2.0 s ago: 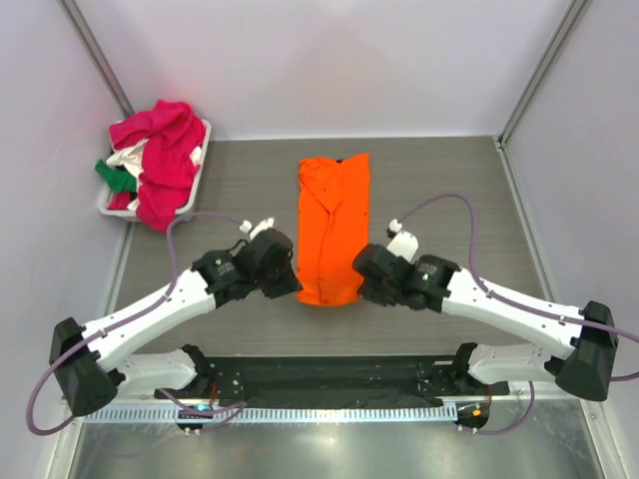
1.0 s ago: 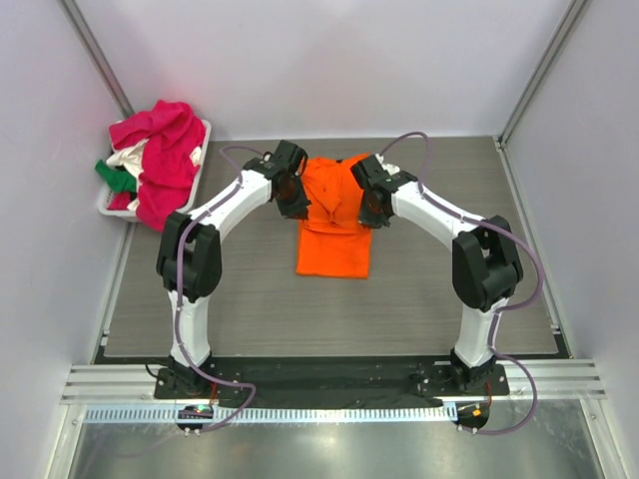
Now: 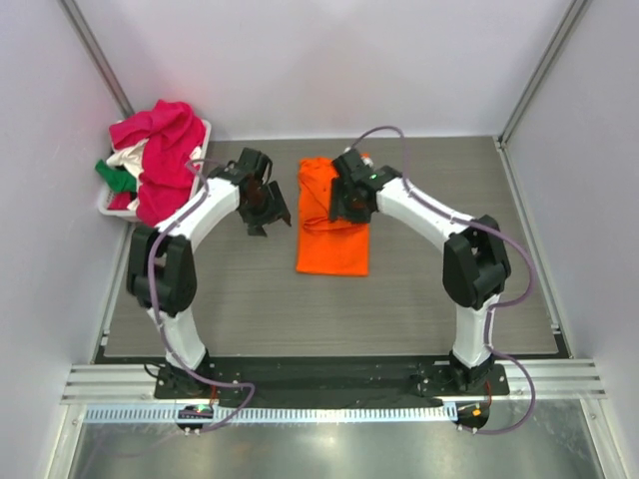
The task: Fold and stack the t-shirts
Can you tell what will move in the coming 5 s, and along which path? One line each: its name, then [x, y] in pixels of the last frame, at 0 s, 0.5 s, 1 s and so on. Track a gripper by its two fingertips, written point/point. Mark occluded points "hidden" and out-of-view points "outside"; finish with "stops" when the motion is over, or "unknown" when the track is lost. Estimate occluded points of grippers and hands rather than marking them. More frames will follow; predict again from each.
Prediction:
orange t-shirt: [333, 216] [333, 216] [333, 216] [333, 216] [333, 216] [333, 216] [333, 216] [333, 218] [328, 247] [325, 254] [324, 254]
robot's left gripper: [268, 234]/[289, 224] [262, 257]/[282, 247] [264, 254]/[284, 243] [279, 270]/[299, 259] [287, 274]/[301, 265] [299, 270]/[302, 268] [303, 270]/[303, 270] [302, 272]/[302, 272] [300, 284]/[300, 284] [283, 263]/[283, 263] [282, 231]/[282, 231]
robot's right gripper: [333, 221]/[352, 222] [328, 237]/[344, 236] [336, 183]/[356, 184] [353, 250]/[379, 255] [353, 266]/[370, 271] [357, 269]/[362, 271] [357, 271]/[365, 274] [362, 274]/[363, 275] [367, 292]/[369, 292] [370, 257]/[371, 257] [366, 228]/[368, 228]

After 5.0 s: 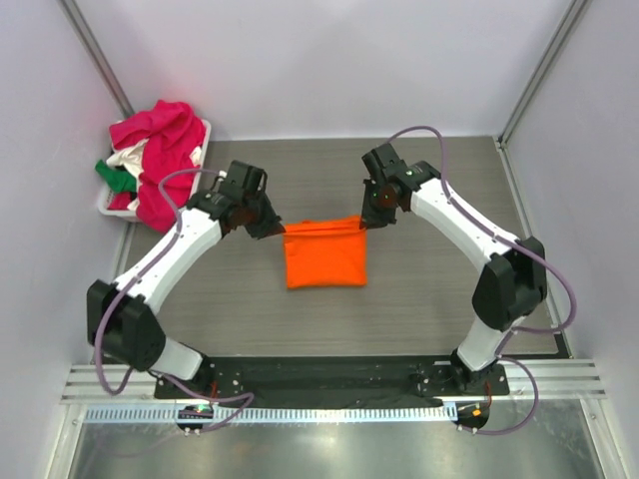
orange t-shirt: [324, 253] [324, 245] [322, 241] [321, 239] [321, 239] [322, 241] [321, 242] [322, 241] [336, 235] [408, 196] [449, 169]
robot's left gripper: [281, 229]/[281, 229] [285, 216]/[285, 216] [282, 211]/[282, 211] [255, 203]/[279, 191] [304, 263]/[323, 254] [290, 273]/[309, 267] [259, 228]/[295, 223] [212, 268]/[251, 263] [198, 279]/[235, 272] stops
robot's right gripper: [365, 226]/[366, 226] [360, 212]/[361, 212] [355, 206]/[357, 207] [350, 194]/[378, 200] [340, 250]/[353, 254] [353, 268]/[365, 272] [356, 232]/[382, 239] [352, 226]/[369, 232] [365, 225]/[365, 225] [440, 182]/[440, 182] [480, 152]/[480, 153]

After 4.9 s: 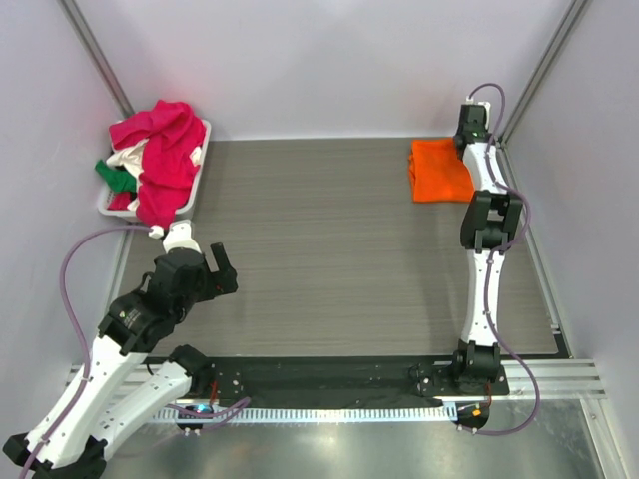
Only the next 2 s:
orange t-shirt: [446, 171] [465, 156] stops
robot's right gripper: [476, 155]/[476, 155] [490, 137]/[490, 137] [488, 134]/[516, 141] [444, 97]/[480, 110] [397, 200]/[431, 210]

